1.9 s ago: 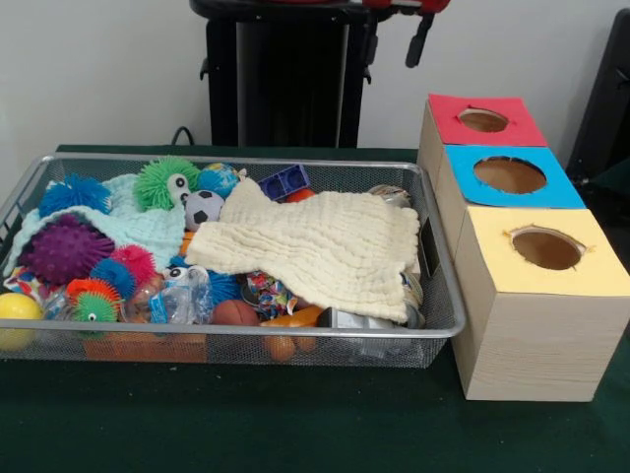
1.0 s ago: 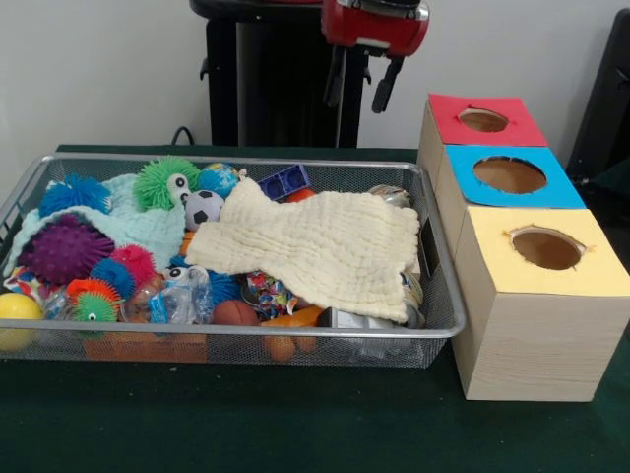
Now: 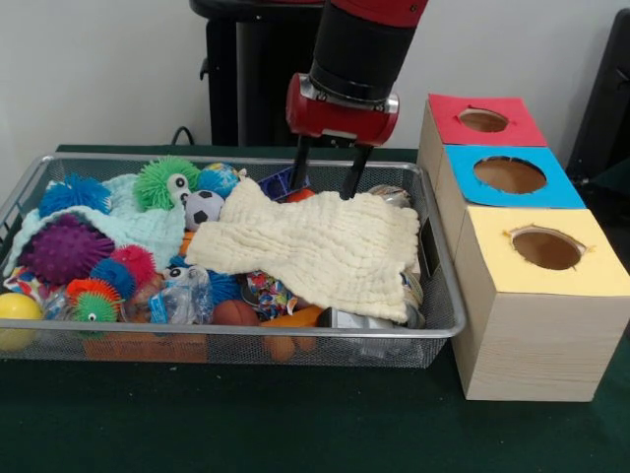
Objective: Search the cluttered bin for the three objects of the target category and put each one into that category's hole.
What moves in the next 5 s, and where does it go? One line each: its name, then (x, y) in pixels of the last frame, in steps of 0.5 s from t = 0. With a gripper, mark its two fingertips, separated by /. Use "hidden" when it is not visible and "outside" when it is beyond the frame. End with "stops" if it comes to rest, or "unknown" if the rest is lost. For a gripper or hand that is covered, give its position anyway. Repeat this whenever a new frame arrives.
gripper: (334, 194)/(297, 189) (324, 225)/(288, 221) (321, 248)/(287, 245) (324, 269)/(291, 267) (322, 271)/(290, 268) (322, 271)/(290, 269) (322, 271)/(290, 269) (322, 271)/(290, 269) (319, 254)/(286, 251) (322, 241)/(289, 238) (322, 242)/(289, 239)

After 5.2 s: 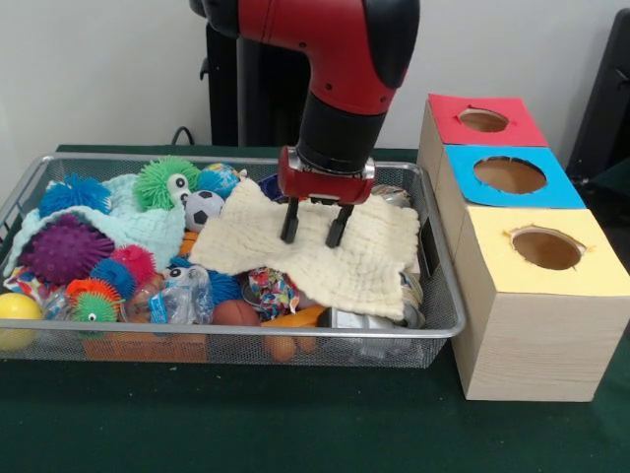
cream knitted cloth: (317, 245) (315, 245) (314, 245) (314, 246) (315, 245) (319, 238) (327, 227) (330, 220) (331, 217) (317, 212) (289, 213)
gripper: (321, 244)/(289, 242) (314, 278)/(282, 276) (311, 281)/(279, 279) (294, 286)/(293, 286) (294, 285)/(293, 285) (305, 255)/(304, 255) (319, 214)/(318, 214) (322, 203)/(321, 203) (333, 201)/(332, 201) (314, 195)/(313, 195) (265, 197)/(264, 197)

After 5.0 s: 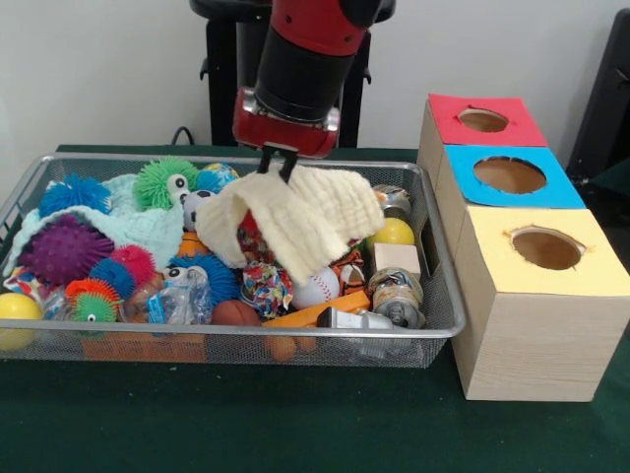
cream knitted cloth: (289, 213) (236, 219) (224, 217) (220, 216) (211, 214) (195, 212) (189, 215) (189, 227) stops
gripper: (265, 197)/(264, 197) (203, 208)/(203, 208) (191, 209)/(190, 209) (188, 207)/(187, 207) (174, 204)/(173, 204) (151, 201)/(150, 200) (146, 201)/(143, 200) (158, 203)/(121, 194) (159, 203)/(121, 193) (162, 197)/(124, 187) (191, 199)/(153, 190)

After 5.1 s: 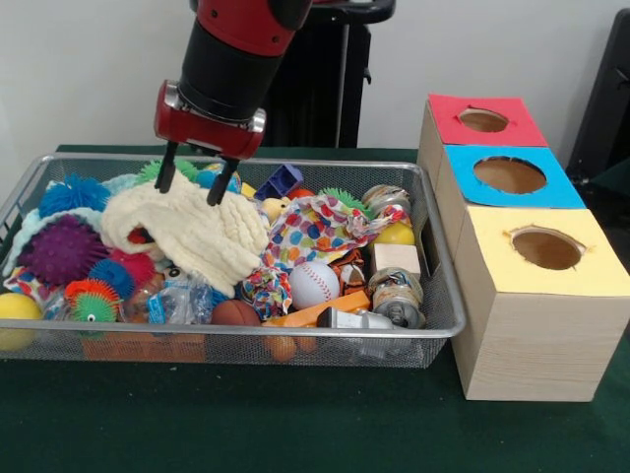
gripper: (201, 200)/(164, 192) (233, 202)/(197, 194) (283, 213)/(248, 208) (334, 231)/(301, 227) (352, 251)/(320, 248) (349, 261)/(318, 259) (346, 265)/(316, 263) (346, 261)/(314, 258) (341, 241)/(307, 237) (344, 256)/(309, 252) (354, 273)/(319, 270)

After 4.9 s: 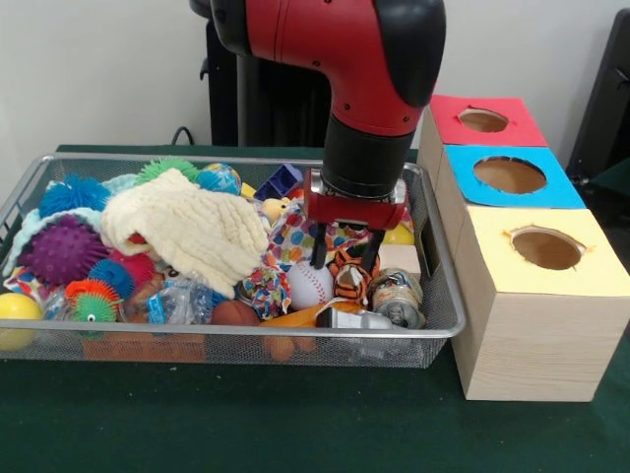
small plush tiger: (351, 275) (351, 280) (352, 282) (356, 287) (356, 286) (385, 258) (403, 229) (408, 201) (420, 157) (426, 127) (429, 114)
gripper: (354, 272)/(319, 269) (358, 282)/(322, 280) (362, 286)/(326, 284) (352, 291)/(352, 291) (353, 290)/(353, 290) (382, 255)/(382, 255) (399, 224)/(399, 224) (404, 199)/(404, 199) (418, 148)/(418, 148) (420, 125)/(420, 125) (423, 112)/(423, 112)

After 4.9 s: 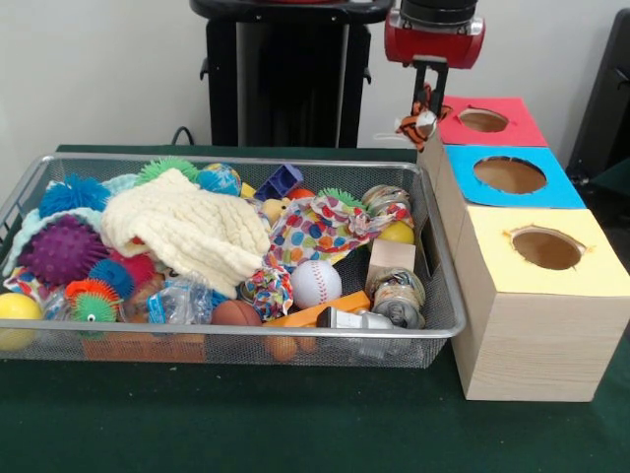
small plush tiger: (423, 118) (453, 95) (474, 80) (449, 109) (457, 108) (475, 106) (490, 109) (495, 114) (493, 115) (490, 115) (486, 115)
gripper: (420, 117)/(420, 117) (449, 92)/(449, 92) (469, 77)/(469, 77) (446, 107)/(446, 107) (455, 109)/(455, 109) (473, 106)/(473, 106) (488, 104)/(488, 104) (492, 113)/(492, 113) (490, 119)/(490, 119) (487, 119)/(487, 119) (470, 126)/(465, 126)

